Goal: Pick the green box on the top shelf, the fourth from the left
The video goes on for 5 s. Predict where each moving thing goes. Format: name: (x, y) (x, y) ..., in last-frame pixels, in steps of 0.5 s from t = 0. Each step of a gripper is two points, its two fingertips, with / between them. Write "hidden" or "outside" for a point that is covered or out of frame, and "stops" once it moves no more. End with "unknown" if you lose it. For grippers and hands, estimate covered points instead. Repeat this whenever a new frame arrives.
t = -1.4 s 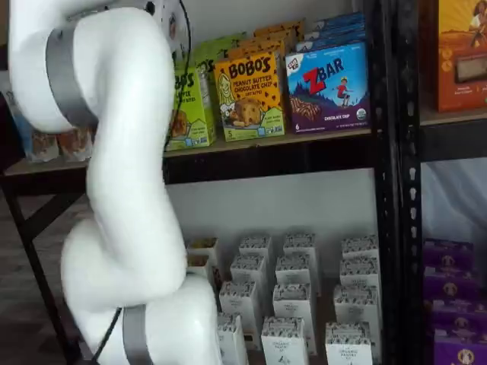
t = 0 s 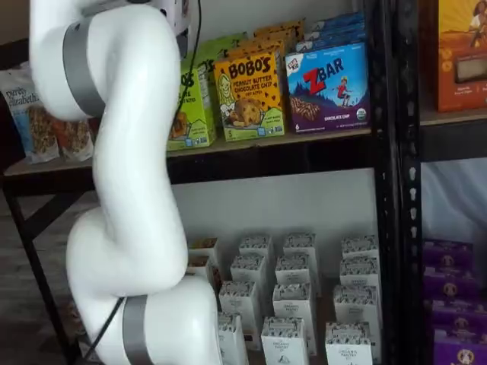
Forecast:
white gripper with black fingers: (167, 71)/(176, 67) (172, 80)/(181, 75) (177, 89)/(185, 83) (181, 97)/(189, 91) stops

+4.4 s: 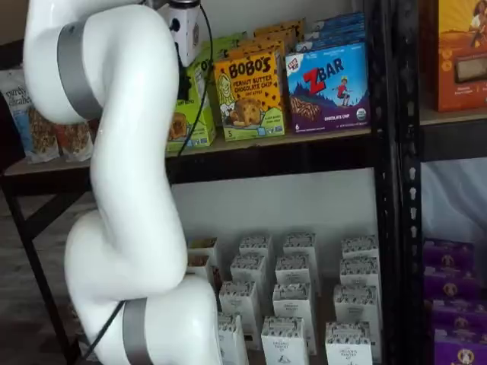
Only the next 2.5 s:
green Bobo's box: (183, 109) (182, 107) (179, 107) (173, 108) (170, 110) (169, 110)
white gripper with black fingers: (183, 100)/(189, 96) (181, 99)/(188, 94) (178, 97)/(185, 93) (172, 98)/(179, 93) (169, 100)/(176, 95) (169, 101)/(176, 96)

